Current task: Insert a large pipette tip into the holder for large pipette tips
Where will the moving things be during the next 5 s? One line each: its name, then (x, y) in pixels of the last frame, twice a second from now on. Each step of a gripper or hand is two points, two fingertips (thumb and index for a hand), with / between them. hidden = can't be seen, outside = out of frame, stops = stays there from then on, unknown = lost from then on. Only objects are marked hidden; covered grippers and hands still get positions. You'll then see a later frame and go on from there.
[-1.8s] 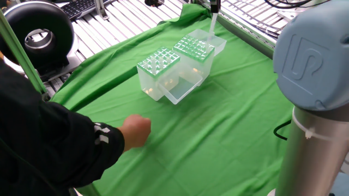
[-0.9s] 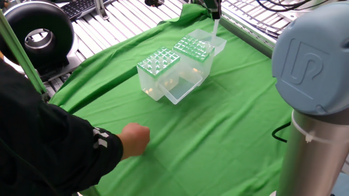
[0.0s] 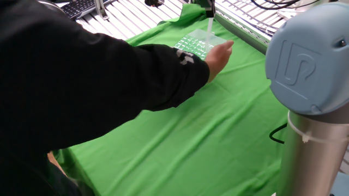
large translucent pipette tip: (209, 32) (208, 33) (208, 32) (208, 32) (209, 32) (209, 33) (209, 34) (207, 40) (205, 56) stops
human hand: (225, 45)/(233, 41) (220, 42)/(228, 39) (220, 42)/(228, 38) (220, 41)/(228, 38) (215, 42)/(222, 38) (210, 42)/(215, 39) (204, 56)/(210, 56) (196, 89)/(205, 93) (176, 106)/(183, 112) (159, 123)/(164, 128) (139, 123)/(144, 129)
gripper: (211, 17)/(211, 16) (209, 18)/(209, 18) (208, 18)/(208, 18) (209, 18)/(209, 18) (210, 18)/(210, 18) (212, 18)/(212, 18) (211, 20)/(212, 18) (208, 23)/(211, 19) (207, 24)/(209, 19) (201, 24)/(203, 19) (191, 23)/(196, 19)

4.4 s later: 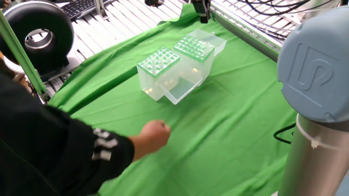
large translucent pipette tip: (166, 72) (166, 72) (166, 72) (166, 72) (166, 72) (166, 72) (166, 72) (166, 72) (166, 74) (166, 81) (168, 84)
large translucent pipette tip: (159, 74) (159, 74) (159, 74) (159, 74) (159, 74) (159, 74) (159, 74) (159, 74) (159, 75) (159, 83) (160, 85)
clear tip box with green rack and open lid: (166, 77) (166, 77) (166, 77) (166, 77) (166, 77) (166, 77) (166, 77) (166, 77) (166, 78) (166, 87) (167, 89)
human hand: (162, 122)/(168, 128) (143, 123)/(148, 129) (123, 124)/(128, 129) (123, 113)/(130, 119) (165, 87)/(164, 101) (167, 88)/(166, 99) (168, 89)/(166, 100) (158, 93)/(158, 101) (166, 91)/(166, 103) (167, 97)/(167, 109) (167, 100)/(166, 112)
gripper: (204, 24)/(206, 19) (195, 23)/(199, 19) (186, 23)/(192, 18) (182, 24)/(188, 19) (168, 31)/(174, 27) (168, 36)/(175, 31) (163, 43)/(169, 39) (164, 50)/(168, 47) (167, 54)/(173, 49) (170, 59)/(176, 55) (168, 65)/(174, 60)

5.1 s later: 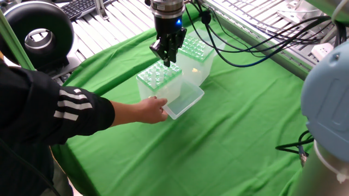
large translucent pipette tip: (168, 84) (168, 85) (169, 86) (169, 86) (170, 86) (174, 81) (175, 72) (176, 62) (178, 51) (181, 35) (190, 20)
human hand: (167, 100)/(166, 113) (167, 101)/(166, 114) (167, 101)/(166, 114) (166, 102)/(166, 115) (165, 102)/(165, 115) (165, 101)/(165, 115) (165, 100)/(165, 113) (166, 98)/(166, 112) (164, 97)/(165, 112) (161, 96)/(162, 112) (159, 103)/(158, 116)
gripper: (168, 66)/(174, 61) (167, 70)/(173, 65) (168, 74)/(175, 69) (168, 76)/(174, 72) (171, 75)/(171, 75) (174, 70)/(174, 70) (178, 56)/(178, 56) (178, 47)/(179, 47) (174, 40)/(174, 39) (180, 22)/(180, 21) (189, 4)/(189, 4)

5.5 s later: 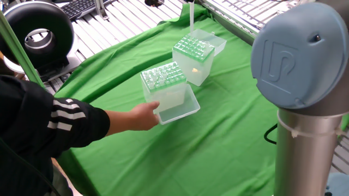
large translucent pipette tip: (192, 19) (191, 21) (190, 24) (194, 28) (197, 34) (200, 35) (199, 34) (198, 34) (198, 35) (197, 37) (195, 44)
human hand: (159, 103)/(158, 118) (156, 103)/(160, 114) (154, 103)/(161, 111) (161, 104)/(169, 109) (160, 122)/(167, 127) (167, 116)/(176, 122) (184, 75)/(190, 77) (197, 42)/(201, 41) (197, 43)/(201, 41) (196, 46)/(201, 45) (190, 72)/(197, 73)
gripper: (192, 1)/(192, 1) (190, 4)/(190, 4) (190, 9)/(190, 8) (194, 13)/(194, 13) (198, 19)/(198, 18) (198, 21)/(198, 21) (199, 18)/(200, 18) (200, 18)/(200, 18) (200, 20)/(200, 20) (200, 22)/(200, 22) (196, 26)/(199, 22)

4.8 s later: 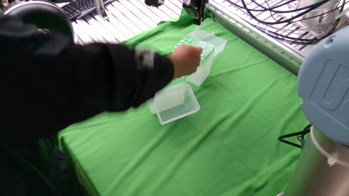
large translucent pipette tip: (196, 39) (194, 52) (194, 62) stops
clear tip box with green rack and open lid: (168, 93) (168, 93) (168, 93) (168, 93) (167, 92) (165, 92) (161, 97) (159, 100) stops
human hand: (196, 49)/(202, 49) (174, 104)/(183, 107) (123, 150)/(132, 154) (120, 130)/(127, 136) (145, 119)/(152, 129) (161, 110)/(169, 123) (143, 109)/(149, 122) (135, 110)/(143, 124) stops
gripper: (198, 24)/(200, 22) (193, 28)/(197, 23) (190, 29)/(194, 23) (187, 29)/(191, 25) (180, 32)/(185, 26) (167, 44)/(172, 37) (158, 52)/(164, 46) (156, 57)/(161, 50) (154, 57)/(159, 50) (160, 58)/(166, 52) (156, 74)/(163, 67)

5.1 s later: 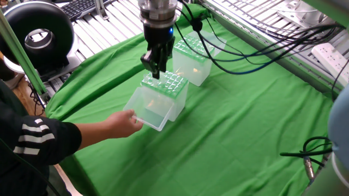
large translucent pipette tip: (162, 94) (162, 94) (162, 94) (161, 95) (161, 97) (160, 97) (160, 94) (161, 91) (161, 88) (159, 83) (154, 79)
gripper: (156, 77)/(162, 71) (161, 79)/(168, 72) (163, 82)/(169, 75) (161, 85)/(168, 79) (160, 87)/(166, 81) (159, 87)/(165, 81) (159, 86)/(162, 83) (160, 85)/(163, 82) (161, 77)/(163, 76) (159, 70)/(160, 68) (151, 65)/(152, 64)

